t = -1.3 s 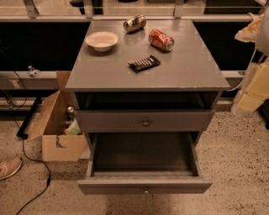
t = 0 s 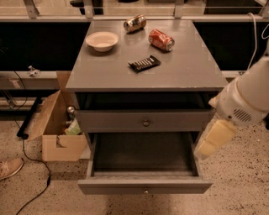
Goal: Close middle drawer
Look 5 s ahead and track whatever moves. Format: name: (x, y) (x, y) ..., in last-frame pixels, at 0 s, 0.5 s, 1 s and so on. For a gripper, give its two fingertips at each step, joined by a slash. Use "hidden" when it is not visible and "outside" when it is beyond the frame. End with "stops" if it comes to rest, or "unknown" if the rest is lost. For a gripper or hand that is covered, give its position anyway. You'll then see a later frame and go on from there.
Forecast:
robot gripper: (199, 157)/(209, 102) (183, 174)/(198, 132) (178, 179)/(195, 142) (179, 181)/(197, 143) (179, 184)/(197, 145) (179, 185)/(195, 146) (179, 187)/(193, 149) (182, 184)/(189, 165) (187, 184)/(188, 181) (189, 191)/(190, 188) (190, 194)/(191, 191)

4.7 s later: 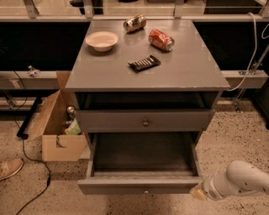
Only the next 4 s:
gray middle drawer: (145, 163) (144, 162) (144, 160) (144, 156) (144, 152) (143, 149) (143, 146) (143, 143) (142, 141)
robot gripper: (190, 193)/(191, 191) (189, 192)/(190, 190) (186, 189)/(188, 186) (182, 183)/(184, 181) (178, 175)/(180, 172) (177, 169)/(179, 166) (177, 162)/(178, 160) (176, 157)/(177, 154) (174, 153)/(176, 150)

